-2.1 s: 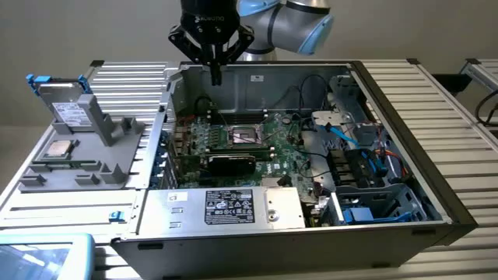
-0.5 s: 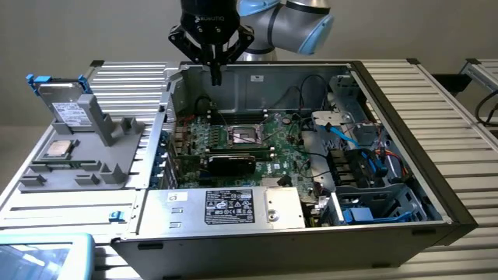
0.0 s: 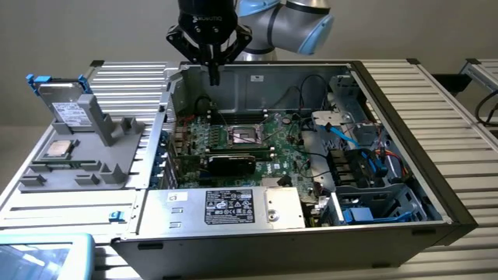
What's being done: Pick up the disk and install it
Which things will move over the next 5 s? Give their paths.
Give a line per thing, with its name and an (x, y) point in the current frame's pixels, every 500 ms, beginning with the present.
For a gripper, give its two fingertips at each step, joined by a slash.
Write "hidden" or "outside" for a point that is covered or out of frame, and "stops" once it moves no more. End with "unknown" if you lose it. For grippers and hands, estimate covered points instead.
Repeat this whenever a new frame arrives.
gripper: (216, 83)/(216, 83) (208, 83)/(208, 83) (197, 84)/(197, 84) (185, 84)/(185, 84) (173, 85)/(172, 85) (159, 85)/(159, 85) (147, 85)/(147, 85) (138, 82)/(138, 82) (133, 79)/(132, 79) (121, 78)/(121, 78) (109, 79)/(109, 79)

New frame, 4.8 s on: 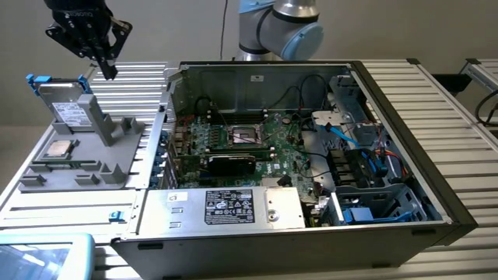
gripper: (114, 79)/(114, 79) (102, 79)/(102, 79) (90, 79)/(90, 79) (77, 79)/(77, 79) (64, 79)/(64, 79) (53, 78)/(53, 78) (52, 73)/(52, 73) (53, 67)/(53, 67) (51, 64)/(50, 64) (45, 61)/(44, 61) (40, 60)/(40, 60)

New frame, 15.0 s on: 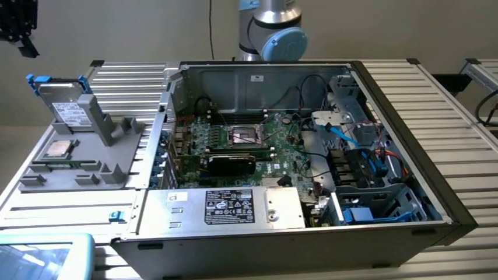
gripper: (35, 60)/(35, 60) (36, 60)/(35, 60) (36, 60)/(35, 60) (36, 60)/(36, 60) (36, 60)/(36, 60) (36, 60)/(36, 60) (39, 57)/(33, 63) (42, 55)/(30, 66) (43, 58)/(30, 70) (42, 62)/(29, 74) (44, 66)/(32, 78)

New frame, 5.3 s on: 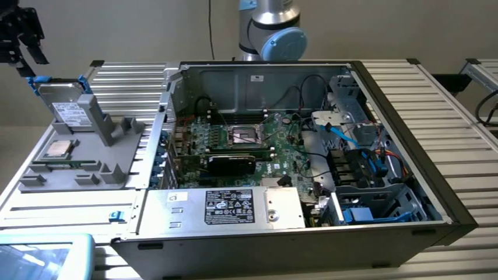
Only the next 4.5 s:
gripper: (45, 68)/(33, 80) (47, 72)/(33, 86) (51, 76)/(37, 90) (53, 79)/(40, 93) (56, 82)/(43, 97) (58, 86)/(46, 100) (61, 88)/(49, 103) (62, 91)/(50, 105) (63, 92)/(51, 107) (65, 95)/(53, 109)

